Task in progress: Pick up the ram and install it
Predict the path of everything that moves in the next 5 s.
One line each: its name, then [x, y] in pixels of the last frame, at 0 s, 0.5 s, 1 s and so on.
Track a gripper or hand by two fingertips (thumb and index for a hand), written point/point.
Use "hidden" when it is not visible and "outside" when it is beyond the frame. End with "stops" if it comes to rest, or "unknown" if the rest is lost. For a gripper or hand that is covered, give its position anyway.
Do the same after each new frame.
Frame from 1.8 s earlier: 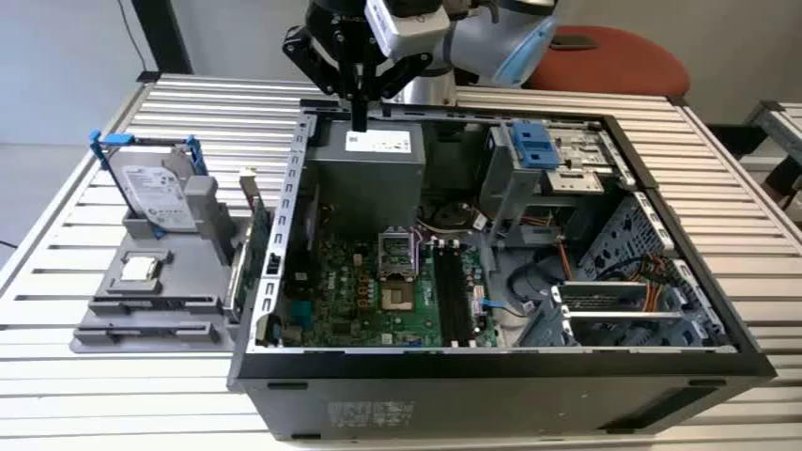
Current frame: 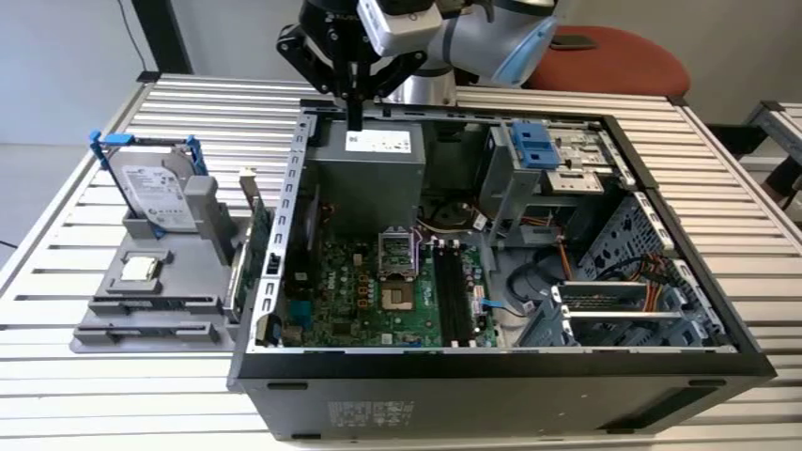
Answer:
gripper: [357, 125]/[357, 125] [355, 125]/[355, 125] [352, 125]/[352, 125] [350, 125]/[350, 125] [348, 124]/[348, 124] [346, 124]/[346, 124] [344, 124]/[344, 124] [343, 124]/[343, 124] [341, 124]/[341, 124] [335, 124]/[335, 124] [325, 124]/[325, 124]

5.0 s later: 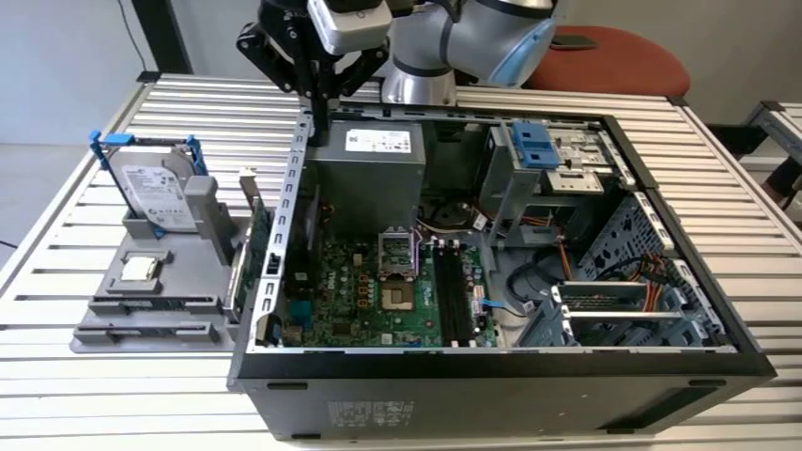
gripper: [325, 124]/[325, 124] [315, 123]/[315, 123] [306, 123]/[306, 123] [298, 123]/[298, 123] [288, 122]/[288, 122] [277, 122]/[277, 122] [268, 122]/[268, 122] [258, 122]/[258, 122] [245, 121]/[245, 121] [236, 121]/[236, 121] [227, 121]/[227, 121]

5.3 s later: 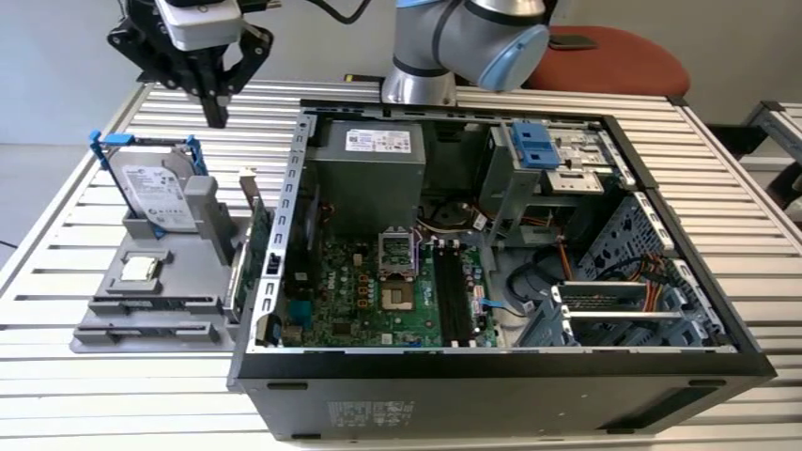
red office chair: [601, 68] [601, 68] [601, 68] [601, 68] [601, 68] [601, 68] [607, 68] [623, 67] [647, 65] [675, 65] [704, 65]
black smartphone: [571, 41] [571, 41] [571, 41] [571, 41] [571, 41] [571, 41] [576, 41] [593, 40] [619, 39] [654, 40] [690, 41]
human hand: outside outside outside outside [731, 65]/[734, 76] [647, 28]/[643, 40] [639, 37]/[655, 46] [651, 41]/[674, 47] [675, 40]/[699, 45] outside outside
gripper: [221, 121]/[221, 121] [212, 121]/[212, 121] [202, 121]/[202, 121] [193, 121]/[193, 121] [184, 121]/[184, 121] [175, 121]/[175, 121] [164, 120]/[164, 120] [152, 120]/[152, 120] [140, 120]/[140, 120] [130, 120]/[130, 120] [122, 120]/[122, 120]

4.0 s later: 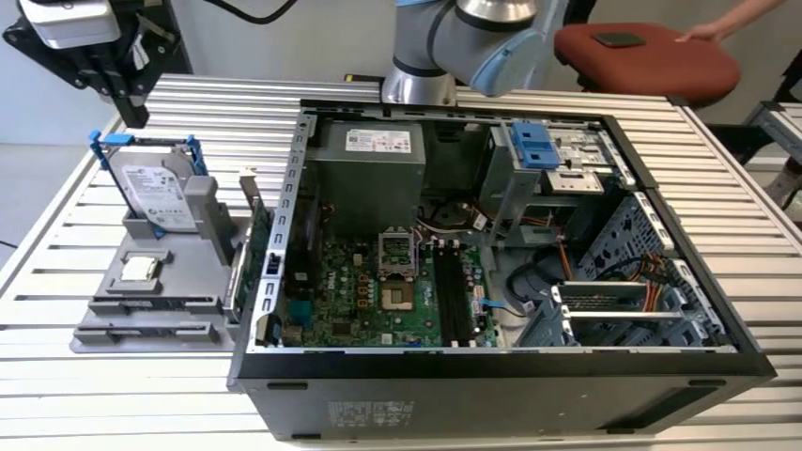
red office chair: [647, 65] [675, 65] [704, 65] [733, 65] [757, 65] [766, 67] [769, 68] [771, 67] [774, 62] [776, 58] [779, 54]
black smartphone: [619, 39] [654, 40] [690, 41] [725, 42] [756, 43] [772, 43] [778, 43] [779, 44] hidden hidden hidden
human hand: [675, 40]/[699, 45] outside outside outside outside outside outside [739, 36]/[734, 46] outside outside outside
gripper: [140, 120]/[140, 120] [130, 120]/[130, 120] [122, 120]/[122, 120] [122, 120]/[122, 120] [119, 125]/[119, 125] [115, 132]/[115, 132] [112, 139]/[112, 139] [107, 147]/[107, 147] [103, 155]/[103, 155] [99, 163]/[99, 163] [95, 171]/[95, 171]

